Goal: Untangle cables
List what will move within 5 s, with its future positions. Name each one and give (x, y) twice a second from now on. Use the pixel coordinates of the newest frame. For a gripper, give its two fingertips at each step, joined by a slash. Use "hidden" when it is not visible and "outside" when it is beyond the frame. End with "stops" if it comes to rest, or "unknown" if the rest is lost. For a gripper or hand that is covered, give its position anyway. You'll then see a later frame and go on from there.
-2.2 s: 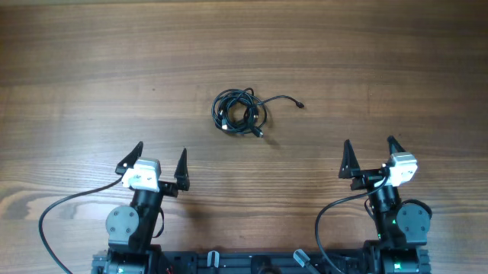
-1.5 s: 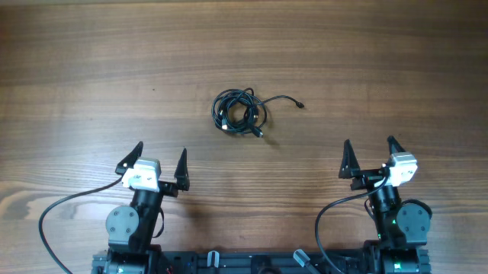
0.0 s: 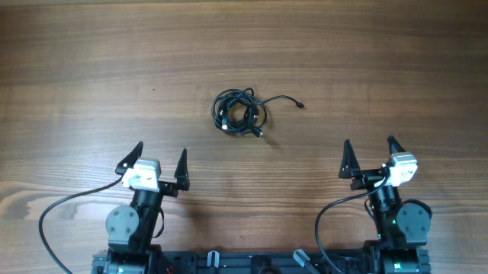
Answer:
robot's left gripper: (143, 143)/(183, 149) (143, 143)/(183, 149) (143, 143)/(183, 149) (143, 143)/(183, 149) (143, 143)/(183, 149) (143, 144)/(182, 149) (148, 95)/(189, 93) (182, 77)/(210, 69) (181, 78)/(210, 65) (200, 93)/(223, 84) (215, 111)/(233, 107)
robot's right gripper: (347, 141)/(388, 137) (347, 141)/(388, 137) (347, 141)/(388, 137) (347, 141)/(388, 137) (335, 146)/(370, 140) (338, 113)/(377, 105) (333, 97)/(370, 88) (327, 88)/(361, 85) (322, 87)/(354, 86) stops

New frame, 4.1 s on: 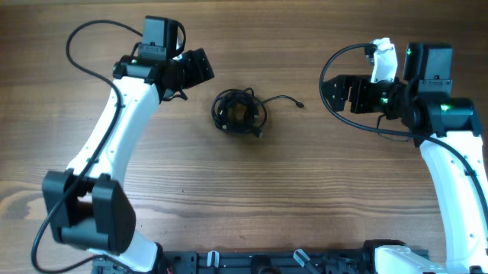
tangled black cable bundle: (243, 112) (243, 112) (247, 110) (265, 76) (277, 62) (272, 51) (278, 55) (282, 58) (271, 51) stops
robot's left gripper: (182, 80)/(210, 68) (204, 97)/(226, 89) (220, 112)/(232, 110) (244, 89)/(246, 89) (257, 68)/(258, 68) (260, 62)/(261, 61) (266, 68)/(266, 67) (267, 68)/(268, 67) (252, 60)/(252, 59) (258, 64)/(259, 63) (258, 65)/(259, 63)
robot's right gripper: (322, 87)/(355, 86) (322, 86)/(355, 84) (322, 86)/(355, 84) (319, 84)/(349, 84) (317, 76)/(339, 80) (315, 67)/(333, 70) (308, 55)/(321, 56) (299, 57)/(309, 57) (315, 42)/(325, 45) (289, 50)/(296, 51) (290, 59)/(297, 62)

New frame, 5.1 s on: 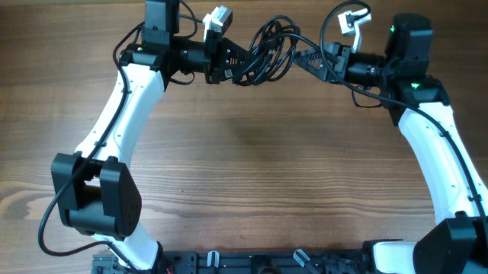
tangled black cable bundle: (269, 52) (270, 51) (270, 50) (273, 52) (277, 54) (273, 60) (265, 70) (257, 80) (264, 97) (267, 104) (260, 93)
robot's left gripper: (258, 65)/(259, 63) (259, 66)/(259, 65) (263, 69)/(263, 68) (262, 69)/(262, 68) (262, 69)/(262, 68) (264, 77)/(264, 76) (254, 99)/(256, 98) (235, 95)/(236, 94) (217, 113)/(239, 101) (213, 118)/(232, 110) (224, 113)/(234, 108)
robot's right gripper: (293, 58)/(300, 62) (289, 57)/(294, 55) (290, 46)/(292, 46) (314, 35)/(318, 35) (282, 52)/(284, 52) (324, 12)/(324, 12) (321, 17)/(321, 17) (301, 53)/(301, 53) (310, 66)/(310, 66) (312, 65)/(331, 76) (315, 66)/(337, 79)

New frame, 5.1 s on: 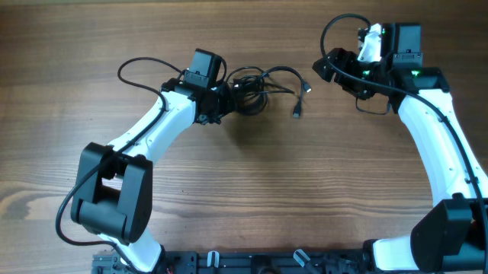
tangled black cable bundle: (258, 90) (258, 90) (258, 88) (255, 72) (257, 83) (254, 86) (255, 89) (262, 89) (269, 90) (272, 82) (278, 74)
robot's left gripper: (225, 110)/(235, 104) (224, 93)/(235, 96) (230, 87)/(240, 93) (239, 81)/(239, 81) (256, 85)/(256, 85) (253, 81)/(254, 81) (246, 66)/(246, 66) (178, 33)/(178, 33) (155, 77)/(156, 77) (145, 85)/(145, 85) (147, 94)/(147, 94)
robot's right gripper: (315, 66)/(337, 79) (315, 67)/(338, 80) (315, 67)/(338, 81) (309, 64)/(331, 76) (274, 75)/(293, 85) (258, 89)/(270, 97) (270, 98)/(271, 99) (282, 102)/(282, 103) (328, 103)/(329, 103) (344, 93)/(345, 93) (378, 22)/(378, 23)

